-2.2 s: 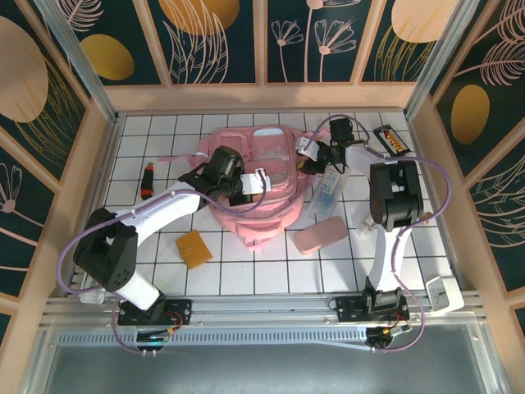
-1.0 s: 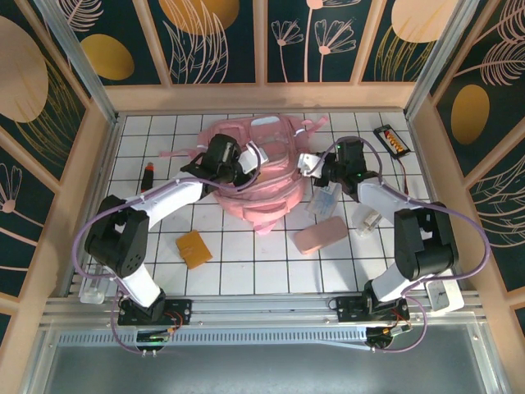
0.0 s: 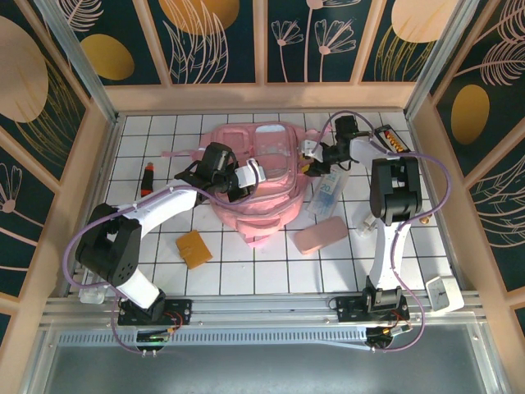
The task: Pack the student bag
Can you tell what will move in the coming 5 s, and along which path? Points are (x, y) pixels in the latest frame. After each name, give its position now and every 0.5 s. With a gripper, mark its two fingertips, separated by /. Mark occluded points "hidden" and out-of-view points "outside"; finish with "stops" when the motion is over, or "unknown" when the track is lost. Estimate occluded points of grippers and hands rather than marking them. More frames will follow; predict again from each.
pink backpack: (254, 178) (255, 175) (256, 173) (257, 172) (256, 170) (262, 171) (262, 177) (261, 166) stops
clear ruler set pouch: (327, 192) (327, 192) (327, 192) (327, 192) (327, 192) (327, 192) (330, 188) (338, 182) stops
robot's left gripper: (256, 182)/(256, 182) (256, 178)/(256, 178) (258, 170)/(259, 170) (260, 171)/(260, 171) (259, 161)/(259, 161) (266, 157)/(266, 157) (270, 171)/(270, 171) (278, 155)/(278, 155) (284, 153)/(284, 153) (284, 154)/(284, 154) (255, 167)/(264, 166)
robot's right gripper: (300, 171)/(300, 161) (298, 170)/(298, 170) (297, 178)/(297, 178) (277, 190)/(277, 190) (256, 186)/(256, 186) (267, 182)/(267, 182) (265, 200)/(265, 200) (262, 198)/(265, 199) (297, 165)/(305, 171) (288, 161)/(292, 166) (277, 167)/(277, 167)

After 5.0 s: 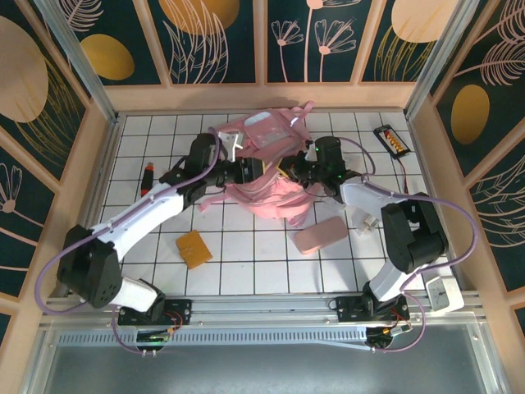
robot's left gripper: (255, 167)/(264, 167) (269, 188)/(278, 186) (267, 185)/(274, 183) (268, 183)/(271, 183) (265, 184)/(265, 184) (255, 185)/(255, 185) (226, 190)/(232, 191) (265, 193)/(272, 199) (261, 184)/(271, 183) (255, 184)/(264, 182) (262, 189)/(270, 188)
robot's right gripper: (277, 167)/(277, 167) (270, 169)/(270, 169) (268, 167)/(268, 167) (267, 166)/(267, 166) (264, 168)/(264, 168) (267, 168)/(267, 168) (277, 164)/(277, 164) (276, 162)/(276, 162) (274, 161)/(274, 161) stops

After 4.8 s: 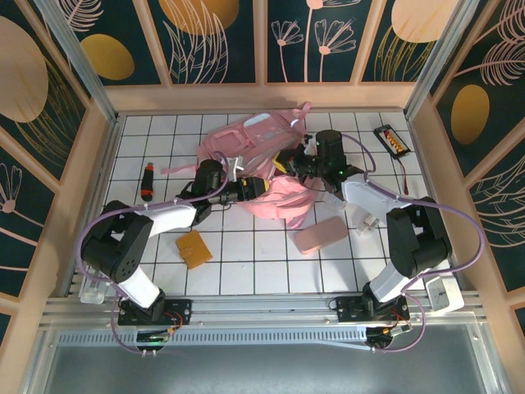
robot's left gripper: (259, 187)/(268, 185) (259, 190)/(269, 189) (257, 185)/(266, 183) (257, 180)/(260, 180) (256, 169)/(260, 169) (244, 184)/(253, 184) (247, 193)/(256, 190) (251, 188)/(257, 187) (253, 180)/(256, 180) (252, 182)/(258, 182) (249, 191)/(256, 190)
robot's right gripper: (273, 161)/(273, 161) (269, 159)/(269, 159) (268, 158)/(268, 158) (268, 156)/(268, 156) (265, 163)/(265, 163) (264, 165)/(264, 165) (262, 163)/(262, 163) stops

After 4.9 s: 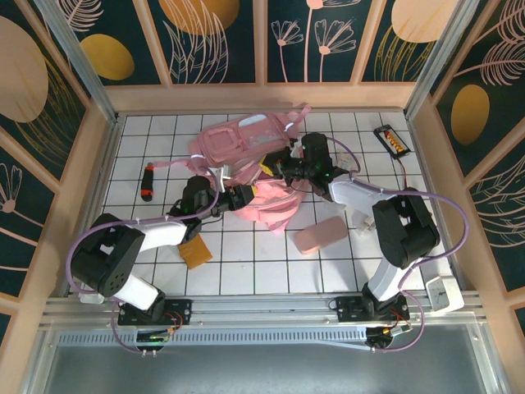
robot's left gripper: (249, 191)/(256, 189) (253, 190)/(260, 189) (250, 190)/(256, 189) (251, 193)/(251, 193) (245, 192)/(245, 192) (244, 194)/(244, 194) (240, 202)/(246, 204) (244, 202)/(249, 204) (249, 203)/(251, 203) (248, 200)/(254, 201) (246, 198)/(253, 199)
robot's right gripper: (259, 165)/(259, 165) (259, 165)/(259, 165) (257, 167)/(257, 167) (261, 171)/(261, 171) (268, 172)/(268, 172) (266, 171)/(266, 171) (259, 174)/(259, 174) stops

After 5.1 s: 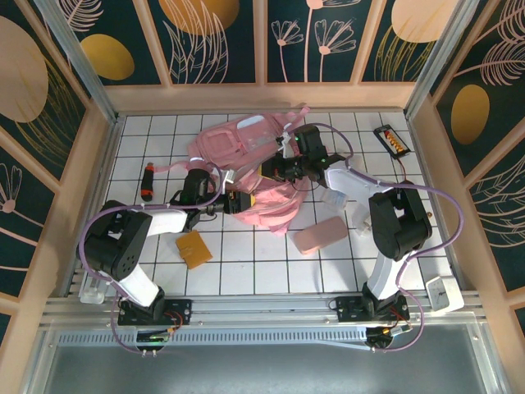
pink backpack: (250, 168) (250, 168) (250, 168) (248, 168) (247, 168) (245, 168) (246, 173) (246, 177) (247, 179) stops
robot's left gripper: (246, 198)/(253, 199) (253, 201)/(256, 201) (256, 199)/(256, 199) (249, 199)/(249, 199) (246, 200)/(246, 200) (236, 196)/(236, 196) (216, 196)/(216, 196) (200, 191)/(200, 191) (190, 176)/(199, 174) (219, 162)/(235, 182) (233, 160)/(234, 162)
robot's right gripper: (258, 174)/(258, 174) (257, 172)/(257, 172) (256, 171)/(256, 171) (256, 171)/(256, 171) (256, 175)/(256, 175) (256, 174)/(256, 174) (257, 165)/(257, 165) (257, 163)/(257, 163) (256, 160)/(256, 160) (251, 155)/(251, 155) (250, 152)/(250, 152)

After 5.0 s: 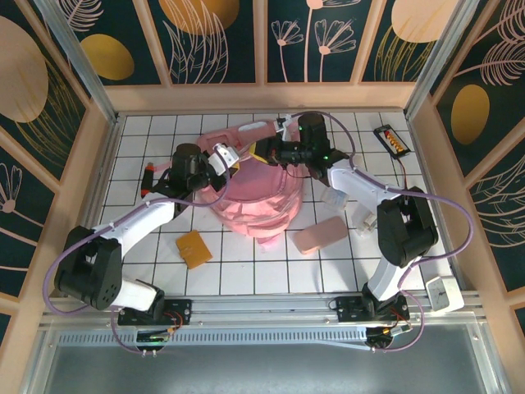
pink pencil case: (321, 236) (321, 236) (321, 236) (321, 236) (307, 215) (270, 181) (258, 169) (253, 162) (249, 157) stops
robot's left gripper: (233, 160)/(234, 161) (232, 158)/(234, 160) (234, 153)/(236, 156) (235, 155)/(237, 157) (235, 156)/(237, 158) (234, 152)/(237, 155) (235, 145)/(237, 147) stops
robot's right gripper: (250, 152)/(250, 152) (318, 160)/(343, 175) (323, 223)/(342, 246) (319, 224)/(333, 246) (314, 211)/(323, 226) (267, 163)/(273, 180) (261, 148)/(263, 165) (256, 141)/(261, 165) (288, 163)/(304, 183) (340, 172)/(360, 186) (329, 173)/(354, 180)

